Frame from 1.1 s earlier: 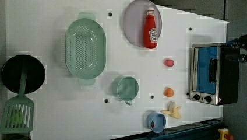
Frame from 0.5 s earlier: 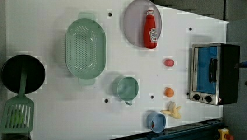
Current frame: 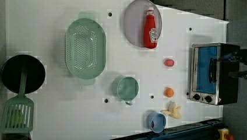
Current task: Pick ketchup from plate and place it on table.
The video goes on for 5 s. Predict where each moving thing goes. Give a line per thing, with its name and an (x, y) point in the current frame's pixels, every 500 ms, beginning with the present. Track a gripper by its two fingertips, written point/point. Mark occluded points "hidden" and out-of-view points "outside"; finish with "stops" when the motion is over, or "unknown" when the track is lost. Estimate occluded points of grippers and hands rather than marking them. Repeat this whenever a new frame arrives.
red ketchup bottle: (151, 30) (151, 30) (151, 30) (151, 30) (151, 30) (149, 29) (148, 27) (152, 27) (172, 30) (211, 33) (190, 61)
black two-finger gripper: (217, 60)/(229, 74) (191, 54)/(204, 65) (173, 46)/(186, 53) (162, 40)/(175, 44) (152, 38)/(164, 41) (145, 37)/(157, 40) (142, 37)/(151, 39) (146, 38)/(152, 39) (165, 43)/(171, 45) (200, 47)/(205, 51) (181, 72)/(188, 75)

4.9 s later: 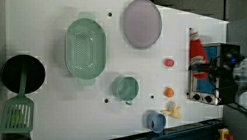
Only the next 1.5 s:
red ketchup bottle: (199, 57) (179, 65) (166, 68) (159, 69)
black two-finger gripper: (189, 68)/(195, 71) (174, 72)/(182, 76) (167, 71)/(177, 76) (162, 70)/(174, 76)

